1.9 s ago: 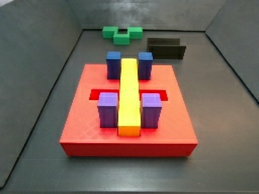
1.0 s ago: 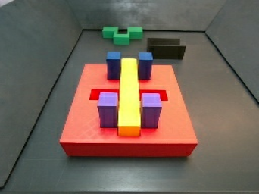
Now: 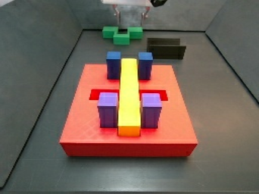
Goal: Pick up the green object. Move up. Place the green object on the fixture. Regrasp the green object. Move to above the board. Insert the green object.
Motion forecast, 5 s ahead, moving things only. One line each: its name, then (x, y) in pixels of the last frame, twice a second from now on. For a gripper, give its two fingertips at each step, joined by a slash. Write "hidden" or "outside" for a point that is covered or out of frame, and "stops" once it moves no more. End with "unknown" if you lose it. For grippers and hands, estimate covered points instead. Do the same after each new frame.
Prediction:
gripper: (141, 24)/(119, 23) (135, 33)/(114, 32) (129, 37)/(109, 35) (128, 41)/(107, 39) (127, 40)/(107, 38) (127, 41)/(107, 38) (126, 41)/(106, 38) (125, 42)/(106, 38) (120, 40)/(111, 39) (120, 39)/(111, 38) (120, 37)/(111, 36)

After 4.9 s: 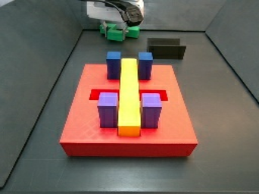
green arch-shaped block: (119, 32) (119, 31) (119, 19) (125, 18) (130, 18) (135, 17) (142, 13) (144, 16) (148, 17) (156, 20) (163, 23)
gripper: (120, 37)/(111, 36) (121, 36)/(112, 35) (120, 24)/(111, 23) (127, 22)/(117, 21) (132, 20)/(122, 20) (140, 18)/(130, 18) (149, 12)/(138, 12) (152, 12)/(141, 12) (155, 12)/(143, 12) (166, 15)/(153, 15) (173, 21)/(161, 21)

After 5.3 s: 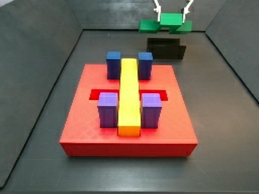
green arch-shaped block: (167, 24) (174, 25) (174, 24) (172, 29) (169, 33) (169, 34) (167, 35) (166, 37) (167, 38) stops
gripper: (177, 22)/(164, 21) (181, 18)/(167, 20) (182, 23)/(168, 24) (180, 27)/(167, 28) (177, 31)/(164, 32) (177, 31)/(164, 32) (176, 31)/(164, 32) (174, 37)/(161, 37) (176, 34)/(164, 35) (175, 37)/(163, 38) (182, 37)/(156, 38)

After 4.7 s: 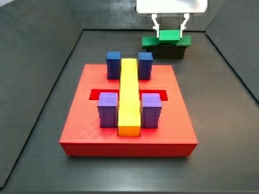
gripper: (175, 37)/(163, 38) (184, 34)/(157, 35) (189, 9)/(160, 9) (189, 0)/outside (188, 7)/(160, 3) (187, 13)/(160, 10) (189, 14)/(163, 12) (192, 10)/(164, 11) outside/(159, 10) (192, 8)/(160, 13) (194, 11)/(163, 13)

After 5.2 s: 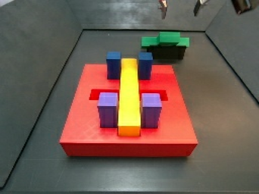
gripper: (194, 13)/(163, 15) (195, 17)/(165, 18) (190, 23)/(161, 24) (187, 23)/(159, 25) (183, 35)/(156, 36) (178, 40)/(152, 41) (178, 40)/(152, 40) (172, 40)/(156, 40) (169, 40)/(158, 40) (170, 40)/(158, 40) (171, 38)/(160, 38)

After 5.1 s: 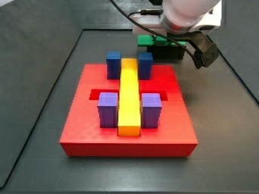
green arch-shaped block: (163, 38) hidden hidden hidden hidden hidden hidden hidden hidden (149, 41) (140, 45)
gripper: (170, 36)/(159, 36) outside outside outside outside outside outside outside (175, 20)/(153, 20) (157, 21)/(135, 22) (149, 27)/(127, 29)

